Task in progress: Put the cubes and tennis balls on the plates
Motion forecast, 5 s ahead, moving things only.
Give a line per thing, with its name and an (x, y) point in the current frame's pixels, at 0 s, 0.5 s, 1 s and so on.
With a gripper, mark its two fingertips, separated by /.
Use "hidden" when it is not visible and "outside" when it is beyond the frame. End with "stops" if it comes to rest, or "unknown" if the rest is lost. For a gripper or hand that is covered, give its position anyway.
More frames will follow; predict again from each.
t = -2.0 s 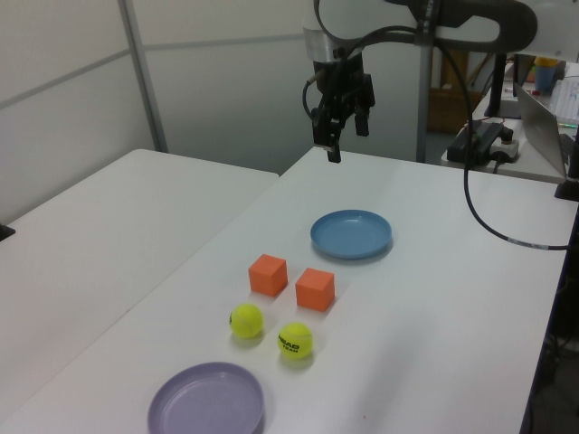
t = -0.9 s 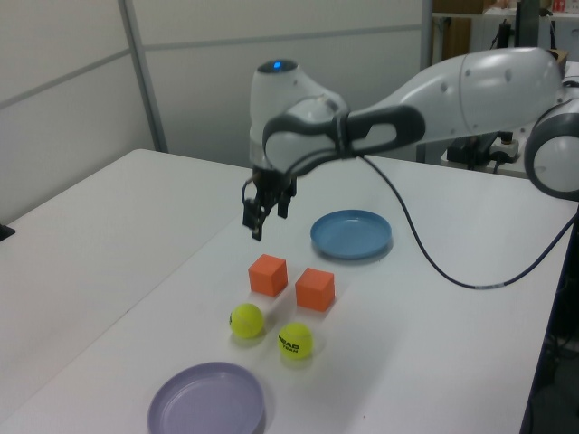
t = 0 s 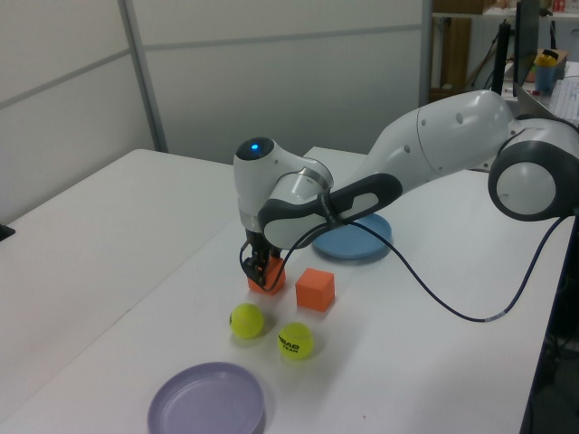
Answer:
orange cube: (267, 275) (319, 216) (353, 232) (361, 235) stops
orange cube: (315, 289) (315, 289) (315, 289) (315, 289) (315, 289) (315, 289) (313, 285) (317, 221) (328, 208) (333, 231) (333, 231)
gripper: (277, 264)/(264, 283) (328, 207)/(314, 225) (353, 200)/(333, 224) (342, 195)/(322, 221) (328, 238)/(313, 268) (328, 264)/(318, 297) (321, 273)/(313, 296) (327, 210)/(314, 228) (339, 196)/(324, 212) (325, 188)/(303, 210) (265, 233)/(242, 259)

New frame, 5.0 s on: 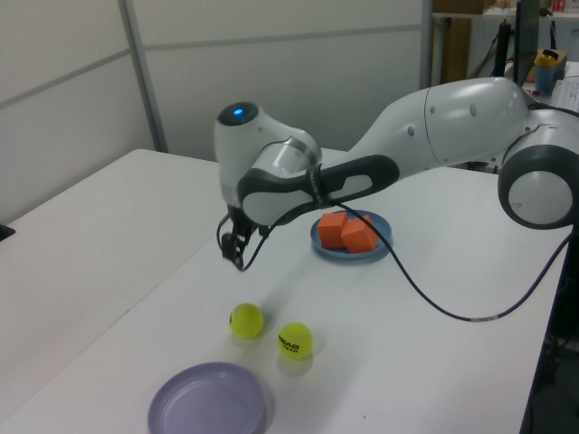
yellow tennis ball: (246, 321) (246, 321) (246, 321) (246, 321) (226, 323) (221, 351) (236, 387) stops
yellow tennis ball: (295, 341) (295, 341) (295, 341) (295, 341) (295, 341) (295, 341) (295, 341) (295, 341) (295, 340) (294, 337) (267, 325)
gripper: (265, 237)/(241, 263) (261, 278)/(240, 311) (261, 300)/(245, 335) (254, 308)/(242, 335) (233, 297)/(220, 323) (229, 353)/(215, 384) (230, 344)/(207, 386) (280, 291)/(266, 333) (307, 304)/(297, 346) (309, 321)/(303, 354) (283, 313)/(275, 342)

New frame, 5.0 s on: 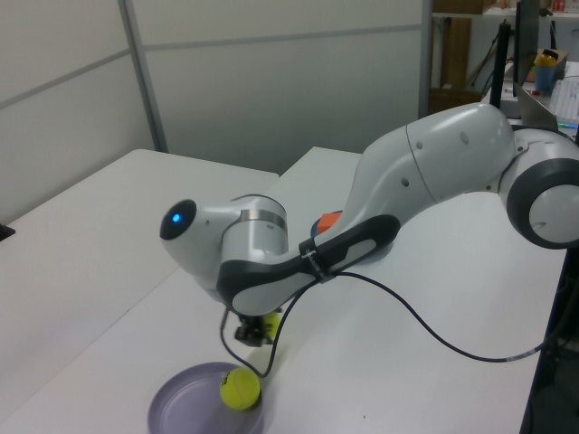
yellow tennis ball: (265, 324) (217, 346) (191, 384) (180, 386) stops
gripper: (279, 313)/(271, 341) (234, 330)/(222, 364) (224, 312)/(202, 354) (268, 200)/(247, 236) (310, 157)/(286, 182) (343, 139)/(318, 164) (383, 119)/(357, 144) (399, 115)/(372, 139) (399, 115)/(372, 139) (383, 119)/(357, 142) (379, 125)/(354, 149)

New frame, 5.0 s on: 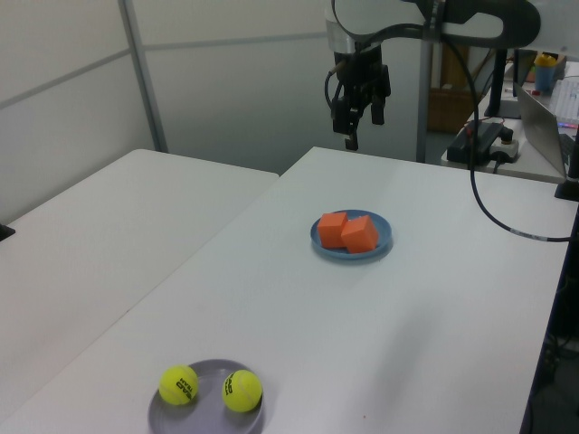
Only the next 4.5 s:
gripper: (379, 125)/(354, 149) (377, 132)/(353, 155) (374, 135)/(350, 159) (374, 135)/(350, 159) (374, 135)/(350, 159) (371, 140)/(348, 165) stops

